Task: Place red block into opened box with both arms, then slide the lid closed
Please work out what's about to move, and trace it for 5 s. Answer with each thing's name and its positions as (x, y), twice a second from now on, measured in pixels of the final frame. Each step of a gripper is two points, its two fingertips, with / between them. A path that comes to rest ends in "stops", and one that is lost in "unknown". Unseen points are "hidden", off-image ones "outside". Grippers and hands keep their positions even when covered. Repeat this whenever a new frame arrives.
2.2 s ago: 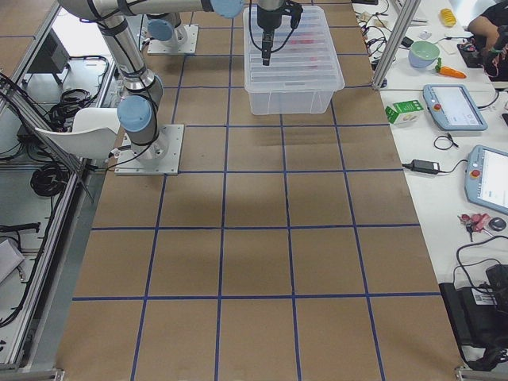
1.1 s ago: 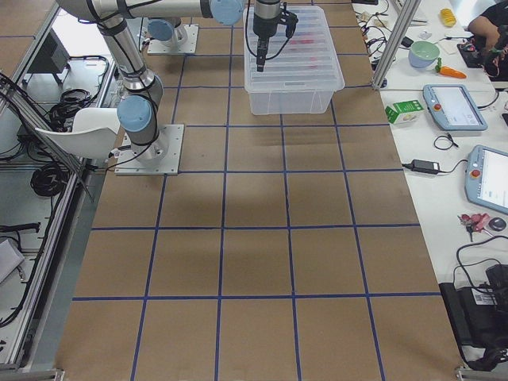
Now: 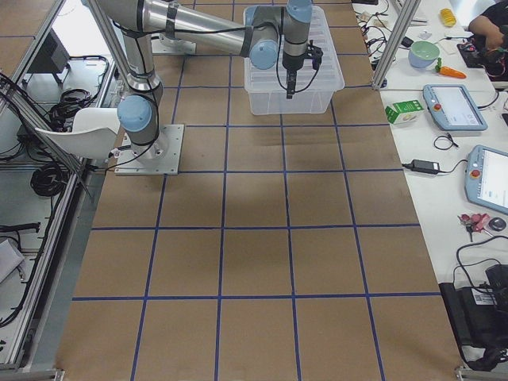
clear plastic box lid: (290, 47) (290, 47) (290, 47) (290, 49) (291, 55) (292, 62) (293, 67) (293, 73) stops
robot's left gripper: outside outside outside outside/(272, 6) (274, 6)/(271, 13) (275, 12)/(272, 19) (275, 16)/(274, 19) (276, 13)/(275, 16) (276, 4)/(275, 6) outside outside
robot's right gripper: (290, 82)/(289, 98) (293, 87)/(293, 103) (293, 89)/(293, 105) (294, 93)/(294, 108) (295, 101)/(296, 117) (296, 107)/(297, 123) (296, 114)/(298, 131) (296, 121)/(299, 138) (296, 123)/(299, 141) (293, 106)/(296, 124) (286, 93)/(289, 111)

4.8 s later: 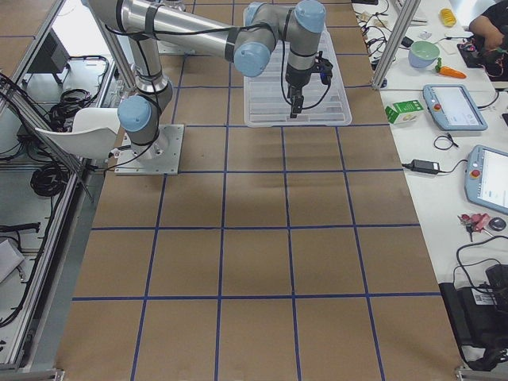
robot's left gripper: outside (281, 1)/(280, 5) (277, 21)/(276, 25) (272, 33)/(272, 36) (269, 39)/(269, 42) (268, 42)/(268, 45) (270, 38)/(270, 44) (273, 24)/(273, 33) outside/(277, 9) outside outside
robot's right gripper: (289, 96)/(291, 114) (285, 91)/(287, 110) (285, 94)/(287, 112) (285, 96)/(287, 115) (285, 96)/(287, 115) (284, 98)/(287, 117) (283, 100)/(286, 118) (284, 100)/(286, 118) (284, 102)/(287, 120) (289, 119)/(291, 138) (290, 129)/(292, 148)

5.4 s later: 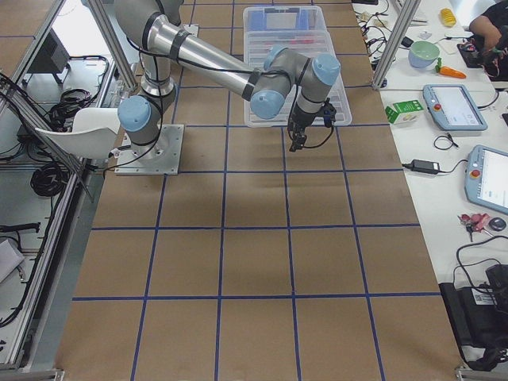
clear plastic box lid: (294, 75) (294, 74) (294, 72) (293, 69) (293, 65) (292, 60) (292, 56) (291, 51) (290, 47) stops
robot's right gripper: (290, 131)/(292, 150) (290, 130)/(292, 149) (291, 129)/(293, 148) (291, 123)/(293, 142) (292, 118)/(293, 136) (292, 113)/(293, 130) (291, 107)/(292, 124) (290, 101)/(290, 117) (289, 97)/(289, 112) (292, 92)/(292, 107) (285, 68)/(284, 84)

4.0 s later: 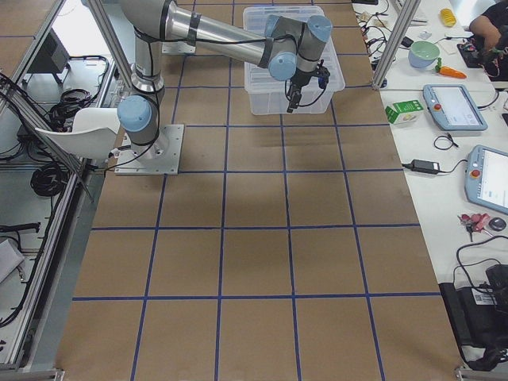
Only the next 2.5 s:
robot's right gripper: (289, 96)/(289, 112) (293, 91)/(292, 106) (284, 67)/(283, 83) (266, 51)/(262, 67) (260, 50)/(257, 66) (265, 49)/(261, 65)

